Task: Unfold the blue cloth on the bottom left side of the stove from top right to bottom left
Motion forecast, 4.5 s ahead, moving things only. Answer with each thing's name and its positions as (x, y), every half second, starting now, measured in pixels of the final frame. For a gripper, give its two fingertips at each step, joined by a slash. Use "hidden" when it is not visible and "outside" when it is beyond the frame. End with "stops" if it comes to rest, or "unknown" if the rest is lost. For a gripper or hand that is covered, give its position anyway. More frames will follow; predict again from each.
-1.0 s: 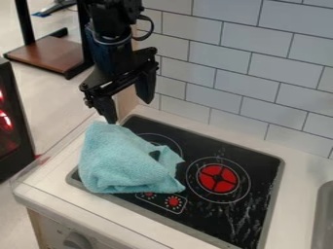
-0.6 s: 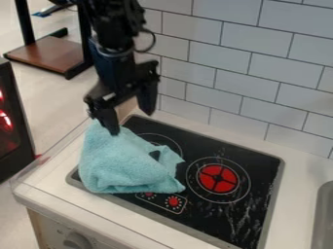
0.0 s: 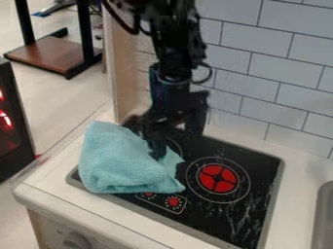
light blue cloth: (124, 162) (124, 162) (124, 162) (124, 162) (121, 162) (115, 163) (97, 165) (93, 168) (93, 166) (92, 163)
black robot gripper: (159, 159)/(195, 139) (149, 176)/(187, 160) (143, 187)/(180, 173) (147, 195)/(174, 186) (133, 178)/(144, 174) (76, 159)/(85, 155) (24, 175)/(33, 171) (14, 196)/(24, 189) (12, 195)/(32, 179) (7, 182)/(40, 154)

